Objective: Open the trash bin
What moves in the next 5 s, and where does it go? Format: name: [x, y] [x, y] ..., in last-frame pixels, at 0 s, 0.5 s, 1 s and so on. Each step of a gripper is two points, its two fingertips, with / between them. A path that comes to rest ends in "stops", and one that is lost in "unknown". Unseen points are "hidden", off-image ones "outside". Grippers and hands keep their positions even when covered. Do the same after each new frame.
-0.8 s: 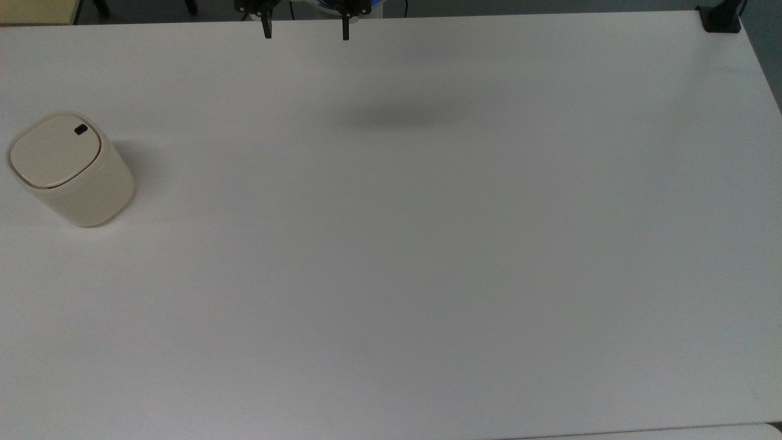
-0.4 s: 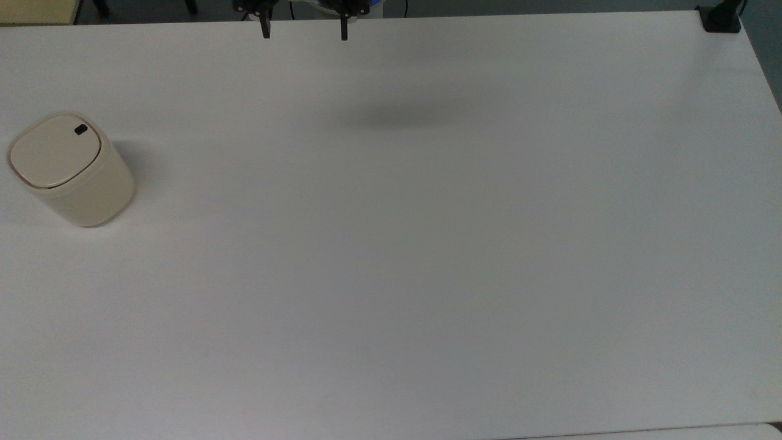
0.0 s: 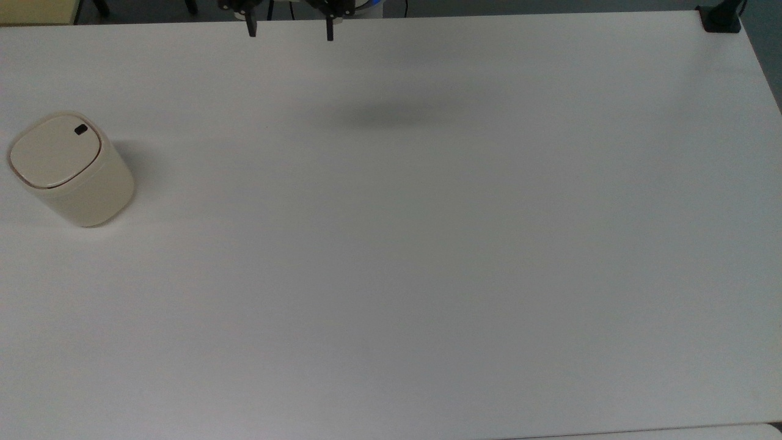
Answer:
cream trash bin with lid: [72, 170] [72, 170] [72, 170] [72, 170] [72, 170] [72, 170] [71, 169] [70, 167] [82, 173] [117, 193] [141, 206]
gripper: [253, 34]/[324, 38] [144, 26]/[208, 45] [58, 59]/[102, 93] [5, 92]/[29, 133] [18, 119]/[42, 160] [29, 142]/[57, 182] [31, 146]/[65, 183] [34, 147]/[67, 184] [42, 151]/[73, 189] [87, 181]/[131, 212] [112, 198]/[166, 220]

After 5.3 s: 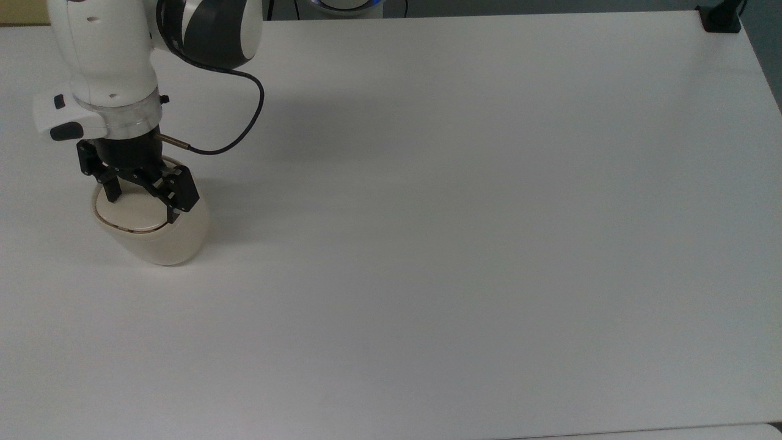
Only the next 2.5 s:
gripper: [119, 201]/[174, 223] [119, 171]/[168, 192] [148, 174]/[155, 176] [153, 177]/[158, 179] [151, 176]/[159, 178] [215, 102]/[240, 107]

